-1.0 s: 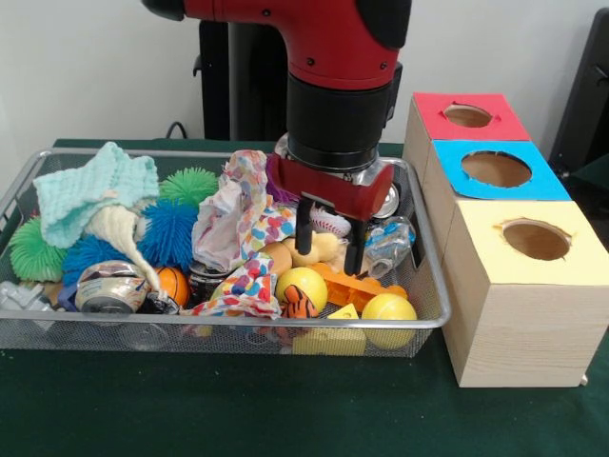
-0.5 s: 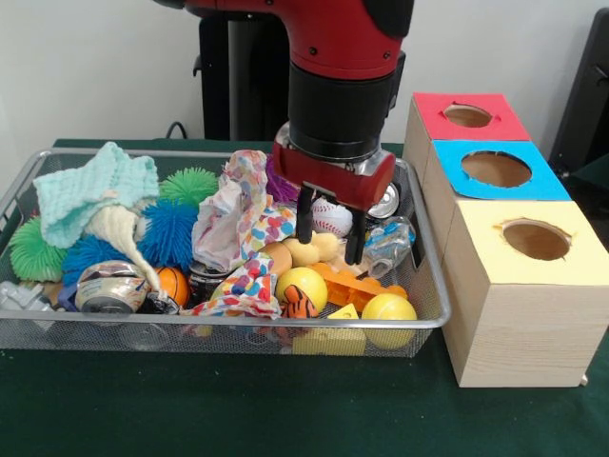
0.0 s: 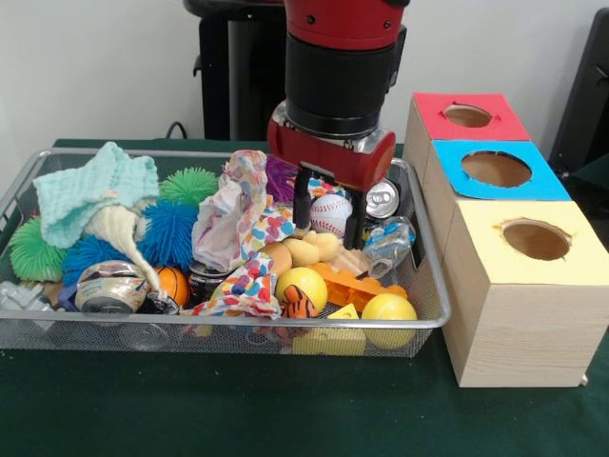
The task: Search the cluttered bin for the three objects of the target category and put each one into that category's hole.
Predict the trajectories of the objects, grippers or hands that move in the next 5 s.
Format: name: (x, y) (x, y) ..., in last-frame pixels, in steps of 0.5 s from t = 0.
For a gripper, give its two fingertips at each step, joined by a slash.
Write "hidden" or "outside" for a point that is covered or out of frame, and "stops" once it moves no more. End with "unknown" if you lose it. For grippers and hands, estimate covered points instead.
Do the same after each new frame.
gripper: (336, 244)/(299, 229) (345, 240)/(306, 225) (334, 245)/(297, 230) (336, 255)/(300, 241) (347, 257)/(311, 243) (385, 257)/(348, 245) (416, 248)/(381, 238) (425, 253)/(390, 245) (420, 254)/(386, 245) stops

